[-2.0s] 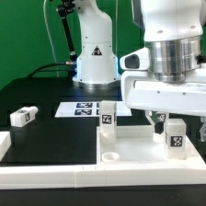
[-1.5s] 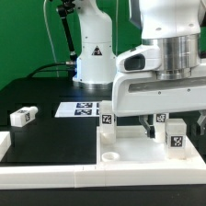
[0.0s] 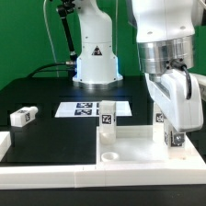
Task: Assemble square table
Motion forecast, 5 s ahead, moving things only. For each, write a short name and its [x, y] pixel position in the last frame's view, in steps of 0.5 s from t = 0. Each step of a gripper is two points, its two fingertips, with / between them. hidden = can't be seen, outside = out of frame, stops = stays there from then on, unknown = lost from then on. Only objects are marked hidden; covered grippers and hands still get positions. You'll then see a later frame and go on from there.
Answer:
white square tabletop: [141, 147] [141, 147] [141, 147] [141, 147] [140, 146] [134, 144] stops
white table leg: [175, 141] [175, 141] [175, 141] [174, 141] [173, 141] [164, 141] stops
white table leg: [108, 121] [108, 121] [108, 121] [108, 120] [108, 119] [108, 116] [107, 116] stops
gripper: [172, 133]/[178, 140] [166, 131]/[190, 142] [161, 133]/[195, 139] [158, 135]/[197, 135] [165, 136]/[183, 136] [156, 135]/[172, 138] [151, 134]/[171, 139] [143, 125]/[180, 131] [143, 123]/[179, 129] [110, 105]/[145, 108] [106, 106]/[141, 109]

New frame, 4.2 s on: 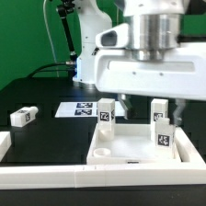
gripper: [136, 121]/[174, 126] [106, 106]/[141, 108] [100, 107]/[135, 109] [61, 103]/[92, 104] [51, 106]/[82, 107] [22, 108]/[50, 110] [16, 111]/[43, 113] outside/[21, 113] [2, 112]/[25, 115] [5, 112]/[26, 114] [11, 111]/[31, 113]

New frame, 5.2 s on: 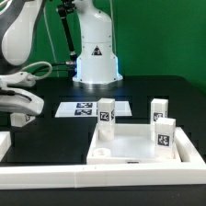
white table leg: [24, 116] [24, 116] [25, 116] [25, 114] [25, 107] [23, 102] [29, 92] [53, 94] [88, 100] [92, 106] [100, 118]
gripper: [10, 112]/[31, 114] [14, 115]/[34, 118] [19, 116]/[29, 117] [19, 116]/[28, 117] [18, 101]/[28, 102] [16, 102]/[26, 103] [23, 84]/[36, 85] [39, 89]/[52, 91] [85, 95]/[99, 95] [87, 108]/[101, 109] [94, 115]/[109, 116]

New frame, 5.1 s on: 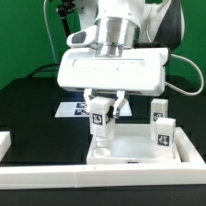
white table leg: [102, 121] [101, 128] [104, 132] [104, 135] [104, 135] [104, 135] [104, 135] [104, 135] [104, 134] [102, 134] [102, 135]
gripper: [96, 116]/[111, 117] [94, 122]/[109, 124] [98, 127]/[114, 129] [99, 131]/[114, 133] [90, 130]/[123, 135] [89, 130]/[124, 135] [85, 119]/[120, 122] [84, 117]/[118, 121] [84, 118]/[118, 123] [94, 119]/[107, 123] [95, 119]/[101, 126]

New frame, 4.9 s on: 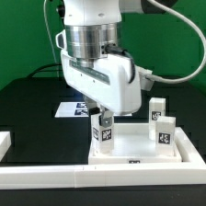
white square tabletop: [134, 144] [133, 144] [132, 144] [132, 144] [132, 144] [130, 144] [132, 145] [138, 146] [142, 147] stops
white table leg: [165, 138] [166, 136] [165, 136] [165, 136] [165, 136] [163, 137] [164, 138] [172, 139] [175, 141] stops
white table leg: [102, 135] [103, 137] [105, 137] [105, 137] [104, 137] [99, 137] [102, 139] [110, 140] stops
white table leg: [105, 118] [99, 119] [97, 119] [97, 119] [97, 119] [97, 118] [99, 119] [103, 120] [108, 121] stops
white table leg: [157, 117] [150, 116] [148, 116] [148, 116] [148, 116] [149, 117] [151, 117] [156, 118] [161, 119] stops
gripper: [95, 119]/[103, 125] [99, 121]/[96, 127] [100, 119]/[107, 132] [93, 120]/[114, 131] [81, 128]/[114, 133] [91, 129]/[103, 133] [91, 129]/[94, 136] [109, 131]/[104, 138] [109, 129]/[112, 143] [101, 130]/[122, 142] [95, 130]/[121, 138]

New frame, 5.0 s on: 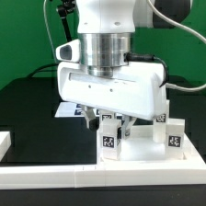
gripper: [95, 130]/[121, 138] [101, 132]/[112, 137] [106, 131]/[105, 138] [109, 131]/[102, 139] [110, 127]/[120, 141] [100, 131]/[127, 141] [105, 133]/[121, 140] [108, 134]/[113, 140] [116, 134]/[110, 141] [118, 135]/[108, 141] [120, 129]/[119, 143]

